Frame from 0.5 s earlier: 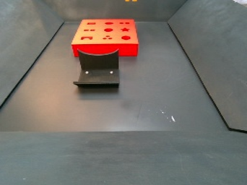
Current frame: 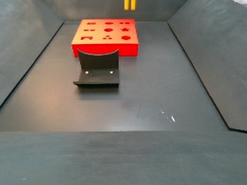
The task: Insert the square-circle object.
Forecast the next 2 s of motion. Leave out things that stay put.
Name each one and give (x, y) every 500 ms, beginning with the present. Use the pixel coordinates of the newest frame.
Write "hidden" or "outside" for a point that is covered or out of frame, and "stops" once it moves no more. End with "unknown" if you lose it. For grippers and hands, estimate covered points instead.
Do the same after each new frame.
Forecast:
yellow two-pronged square-circle peg: (130, 2) (127, 4) (125, 6) (125, 9) (125, 11)

